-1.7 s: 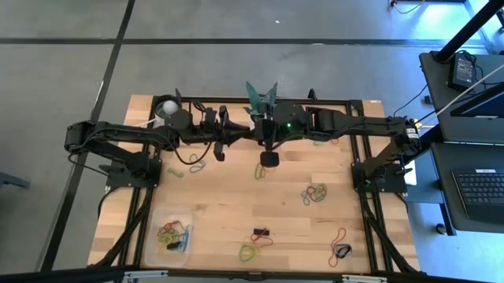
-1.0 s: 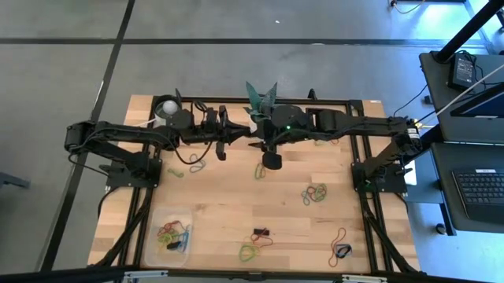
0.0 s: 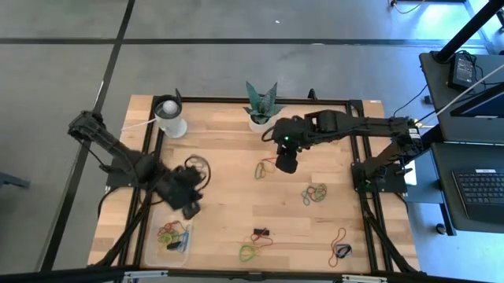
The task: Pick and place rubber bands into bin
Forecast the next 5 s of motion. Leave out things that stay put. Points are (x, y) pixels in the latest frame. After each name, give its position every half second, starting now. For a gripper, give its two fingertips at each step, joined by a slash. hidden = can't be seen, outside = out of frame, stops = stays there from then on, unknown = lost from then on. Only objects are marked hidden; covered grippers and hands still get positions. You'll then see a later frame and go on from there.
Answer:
robot's left gripper: (201, 198)/(201, 198) (176, 228)/(176, 228) (174, 237)/(174, 239) (168, 235)/(169, 243) (178, 221)/(180, 227) (207, 212)/(208, 214) (220, 192)/(220, 193) (222, 187)/(222, 189) stops
robot's right gripper: (279, 153)/(281, 146) (277, 174)/(280, 169) (274, 193)/(276, 190) (277, 205)/(279, 202) (273, 228)/(273, 224) (293, 221)/(293, 219) (308, 210)/(308, 208) (286, 216)/(285, 214) (265, 229)/(264, 226) (267, 234)/(264, 225) (268, 234)/(266, 228)

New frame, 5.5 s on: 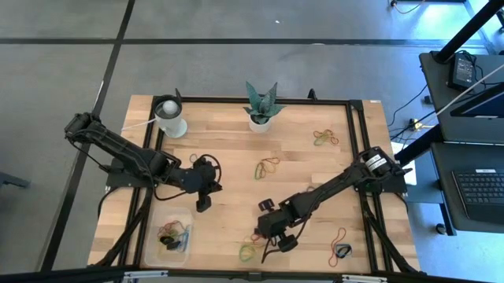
red rubber band: (261, 238) (261, 233) (254, 222) (217, 226) (186, 228) (179, 230) (177, 231) (179, 229) stops
robot's left gripper: (222, 188)/(222, 189) (222, 188)/(222, 190) (222, 188)/(222, 190) (218, 175)/(218, 175) (205, 169)/(205, 169) (203, 169)/(203, 169) (203, 169)/(203, 169) (203, 169)/(203, 170) (202, 177)/(202, 177) (210, 186)/(210, 186) (235, 173)/(235, 173)
robot's right gripper: (267, 232)/(267, 232) (266, 225)/(266, 225) (263, 217)/(263, 217) (237, 217)/(237, 217) (182, 220)/(182, 220) (177, 222)/(177, 222) (180, 230)/(180, 229) (181, 232)/(182, 225) (211, 229)/(212, 228) (247, 221)/(247, 220) (293, 197)/(293, 197)

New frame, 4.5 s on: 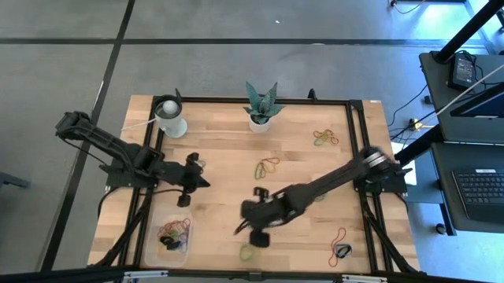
robot's left gripper: (210, 186)/(210, 186) (235, 173)/(235, 173) (259, 159)/(259, 159) (257, 153)/(258, 156) (262, 161)/(262, 164) (260, 161)/(260, 164) (265, 160)/(265, 160) (262, 156)/(262, 158) (259, 157)/(259, 163) (259, 162)/(259, 162) (263, 155)/(263, 155)
robot's right gripper: (247, 221)/(247, 220) (293, 197)/(293, 197) (314, 189)/(314, 189) (314, 189)/(314, 188) (312, 183)/(312, 183) stops

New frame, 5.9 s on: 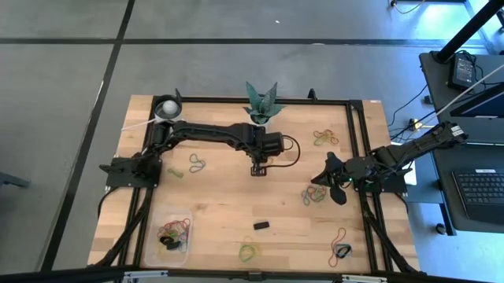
robot's left gripper: (263, 154)/(263, 157) (262, 156)/(262, 162) (262, 152)/(262, 158) (265, 155)/(265, 155) (263, 155)/(262, 158) (261, 155)/(260, 158) (260, 158)/(260, 158) (258, 160)/(258, 160) (260, 162)/(260, 162) (264, 160)/(264, 160) (258, 148)/(258, 148)

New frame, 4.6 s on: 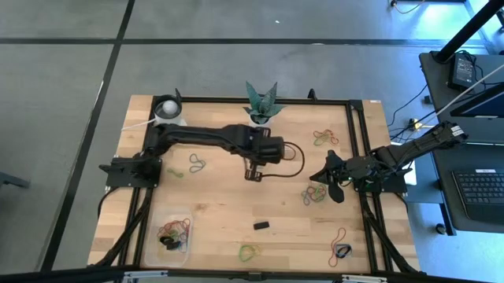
robot's left gripper: (264, 157)/(264, 157) (251, 152)/(251, 152) (218, 193)/(218, 193) (190, 230)/(190, 230) (157, 224)/(157, 224) (164, 226)/(164, 227) (162, 229)/(165, 235) (210, 188)/(214, 193) (231, 149)/(233, 151) (236, 126)/(236, 128) (235, 119)/(235, 121)
robot's right gripper: (310, 180)/(310, 179) (310, 180)/(310, 179) (310, 180)/(310, 179) (310, 180)/(310, 180) (306, 179)/(306, 179) (301, 182)/(301, 182) (300, 184)/(300, 184) (298, 171)/(298, 170) (306, 144)/(309, 140) (321, 137)/(328, 135) (322, 139)/(329, 138)

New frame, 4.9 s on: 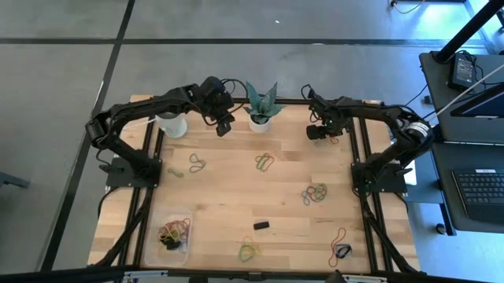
light green rubber band: hidden hidden hidden (310, 145) (289, 158) (289, 158) hidden hidden hidden hidden hidden
robot's left gripper: (234, 120)/(235, 121) (235, 120)/(236, 121) (242, 140)/(243, 140) (263, 156)/(263, 158) (287, 155)/(289, 166) (298, 160)/(299, 165) (296, 163)/(296, 164) (257, 162)/(257, 162) (187, 203)/(187, 203) (174, 238)/(174, 238) (165, 235)/(167, 239)
robot's right gripper: (323, 138)/(330, 137) (325, 139)/(326, 138) (330, 132)/(330, 132) (311, 141)/(311, 141) (289, 154)/(289, 154) (289, 154)/(289, 154) (289, 156)/(289, 153) (292, 158)/(293, 152) (292, 152)/(293, 145) (289, 147)/(291, 141) (289, 165)/(289, 164)

